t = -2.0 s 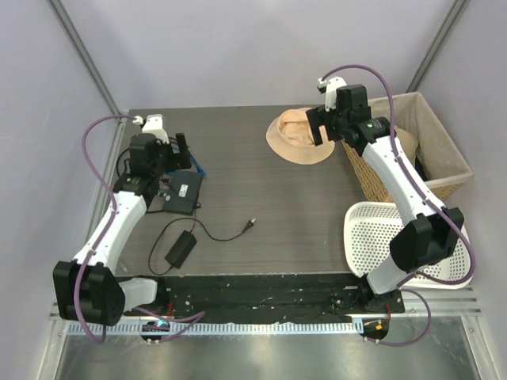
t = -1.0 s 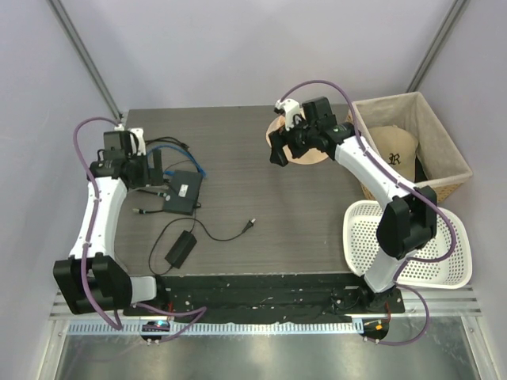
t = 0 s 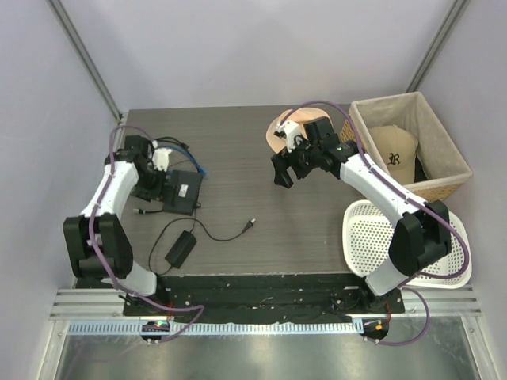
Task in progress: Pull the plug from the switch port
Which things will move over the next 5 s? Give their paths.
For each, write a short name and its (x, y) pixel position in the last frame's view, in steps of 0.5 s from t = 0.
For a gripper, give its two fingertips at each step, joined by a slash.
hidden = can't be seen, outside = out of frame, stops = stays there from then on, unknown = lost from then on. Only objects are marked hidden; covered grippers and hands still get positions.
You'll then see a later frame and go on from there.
black network switch: (183, 192) (185, 191) (192, 190) (206, 191) (218, 192) (218, 192) (218, 192) (221, 195) (224, 198) (228, 200) (221, 194)
blue ethernet cable: (170, 160) (172, 160) (177, 160) (188, 163) (197, 166) (197, 166) (197, 166) (198, 166) (200, 166) (201, 166) (190, 163)
black ethernet cable with teal plugs: (147, 158) (148, 158) (155, 159) (170, 162) (184, 165) (184, 165) (184, 165) (186, 166) (188, 167) (190, 168) (183, 165)
black ethernet cable: (151, 208) (153, 208) (159, 207) (169, 207) (177, 207) (177, 207) (177, 207) (180, 207) (183, 208) (186, 208) (181, 205)
grey ethernet cable: (133, 212) (134, 212) (141, 210) (152, 208) (162, 206) (162, 206) (162, 206) (162, 208) (162, 210) (162, 212) (160, 207)
black power adapter with cord: (185, 243) (185, 243) (188, 242) (194, 239) (200, 237) stops
robot's left gripper: (151, 201)/(174, 205) (163, 200)/(182, 196) (184, 200)/(198, 198) (195, 180)/(210, 180) (192, 165)/(209, 162) (188, 173)/(205, 170) (194, 161)/(210, 158) (202, 172)/(215, 169) (213, 181)/(219, 179) (220, 178)/(222, 177) (223, 172)/(224, 172)
robot's right gripper: (275, 182)/(291, 166) (266, 176)/(282, 163) (265, 176)/(282, 163) (266, 181)/(283, 168) (255, 169)/(273, 159) (239, 178)/(255, 171) (230, 181)/(246, 173) (226, 189)/(242, 180) (231, 193)/(246, 182) (235, 190)/(250, 178) (238, 187)/(254, 175)

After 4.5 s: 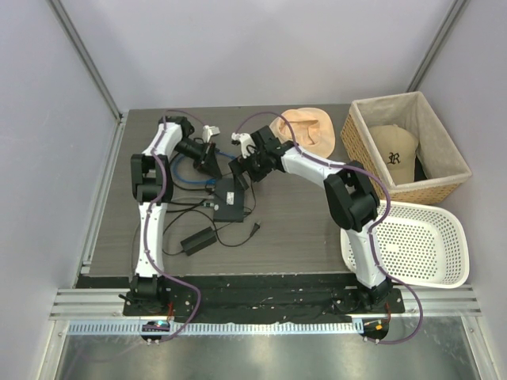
black network switch: (229, 199) (220, 193) (212, 187) (211, 183) (228, 186) (230, 183) (228, 184) (243, 165) (258, 147) (256, 172) (268, 186)
blue ethernet cable: (201, 166) (189, 162) (176, 158) (173, 154) (194, 153) (197, 150) (199, 150) (222, 131) (245, 114) (220, 149) (216, 163)
black ethernet cable with teal plugs: (190, 168) (182, 164) (175, 161) (173, 158) (186, 158) (187, 161) (187, 161) (209, 136) (231, 111) (214, 135) (208, 152)
black ethernet cable: (186, 208) (181, 205) (176, 201) (175, 197) (187, 198) (191, 199) (191, 199) (209, 177) (228, 156) (223, 177) (218, 178)
grey ethernet cable: (162, 212) (160, 206) (157, 200) (158, 195) (171, 194) (174, 192) (174, 192) (186, 174) (198, 158) (179, 176) (186, 189)
robot's left gripper: (221, 177)/(222, 177) (223, 171)/(224, 171) (206, 158)/(206, 158) (190, 152)/(190, 152) (208, 153)/(208, 152) (208, 145)/(208, 145) (203, 144)/(209, 144) (185, 121)/(206, 121) (176, 117)/(199, 117) (177, 144)/(200, 139) (209, 157)/(223, 153)
robot's right gripper: (235, 190)/(251, 178) (239, 187)/(254, 175) (240, 178)/(256, 166) (240, 177)/(256, 165) (233, 167)/(248, 159) (235, 167)/(240, 171) (233, 173)/(235, 174) (244, 150)/(248, 148) (251, 149)/(256, 143) (250, 179)/(251, 171) (267, 190)/(264, 184)

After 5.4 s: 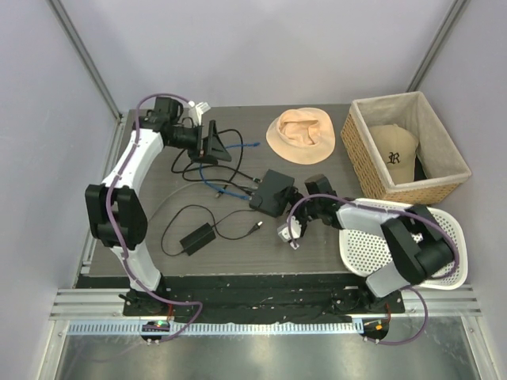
black network switch: (272, 192) (272, 193) (272, 193) (272, 193) (272, 193) (264, 195) (260, 197) stops
blue ethernet cable: (223, 170) (234, 175) (237, 176) (237, 176) (237, 176) (235, 182) (232, 189) (231, 192) stops
black ethernet cable with teal plugs: (210, 158) (204, 156) (202, 155) (202, 155) (202, 155) (201, 161) (199, 170) (198, 176) stops
black ethernet cable: (218, 182) (209, 195) (207, 199) (207, 199) (207, 199) (201, 207) (200, 227) (200, 239) stops
grey ethernet cable: (190, 189) (190, 189) (190, 189) (190, 189) (190, 189) (185, 197) (184, 212) (185, 221) stops
robot's left gripper: (219, 163)/(232, 158) (215, 142)/(231, 139) (197, 146)/(210, 138) (241, 154)/(253, 153) (250, 169)/(264, 167) (242, 181)/(256, 179) (233, 196)/(247, 193) (227, 181)/(243, 178) (230, 173)/(237, 172) (250, 186)/(251, 186) (252, 192)/(253, 191)
robot's right gripper: (287, 211)/(275, 196) (286, 184)/(287, 157) (268, 159)/(287, 146) (279, 173)/(298, 173) (280, 176)/(297, 178) (272, 178)/(284, 179) (258, 179)/(267, 178) (264, 164)/(278, 160) (281, 173)/(286, 163) (282, 179)/(285, 168) (277, 179)/(278, 168)

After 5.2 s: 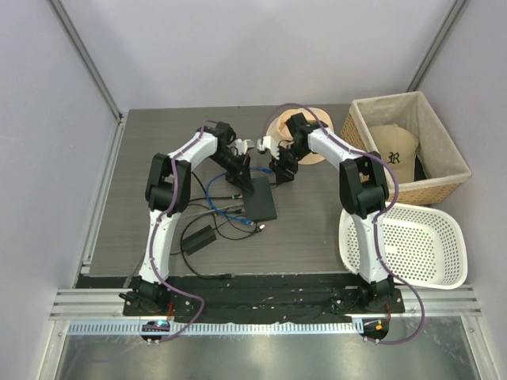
robot's right gripper: (277, 183)/(277, 173) (273, 188)/(271, 179) (272, 191)/(271, 184) (272, 190)/(270, 184) (273, 192)/(270, 184) (271, 188)/(269, 181) (270, 186)/(270, 185) (270, 186)/(270, 185) (267, 183)/(267, 183) (270, 184)/(270, 183) (272, 185)/(272, 184)

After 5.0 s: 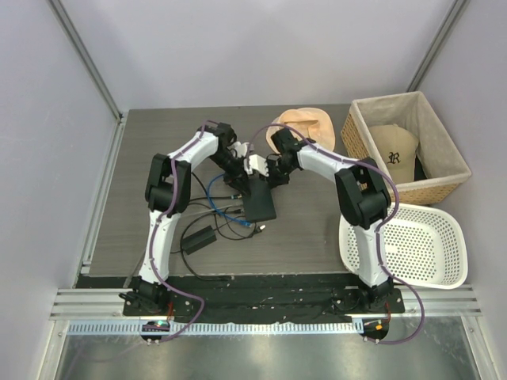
black ethernet cable with teal plugs: (198, 177) (198, 180) (197, 183) (197, 185) (197, 185) (197, 185) (197, 188) stops
robot's left gripper: (249, 195)/(249, 195) (249, 196)/(249, 196) (248, 192)/(249, 191) (229, 179)/(238, 179) (229, 183)/(236, 181) (233, 188)/(241, 185) (237, 195)/(243, 192) (239, 199)/(246, 196) (240, 198)/(244, 196) stops
robot's right gripper: (272, 185)/(272, 184) (284, 185)/(284, 185) (290, 175)/(298, 166) (275, 169)/(287, 161) (258, 185)/(260, 184) (260, 186)/(260, 186) (261, 187)/(261, 187) stops

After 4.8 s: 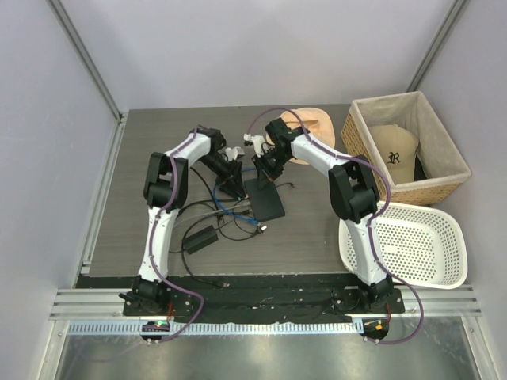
black ethernet cable with teal plugs: (197, 190) (197, 191) (197, 192) (197, 192) (197, 192) (195, 194) (194, 197) (193, 199) (193, 199) (189, 198) (159, 175)
robot's left gripper: (241, 199)/(246, 197) (243, 199)/(246, 199) (242, 199)/(246, 198) (242, 198)/(245, 197) (242, 198)/(245, 197) (235, 204)/(235, 204) (226, 179)/(226, 179) (201, 194)/(206, 198) (205, 203)/(210, 208) (197, 200)/(197, 200) (153, 168)/(153, 169)
robot's right gripper: (261, 190)/(261, 190) (262, 190)/(262, 190) (269, 197)/(269, 197) (269, 196)/(269, 196) (268, 194)/(268, 194) (268, 194)/(268, 194) (268, 194)/(268, 194) (267, 193)/(267, 193) (267, 192)/(267, 192) stops

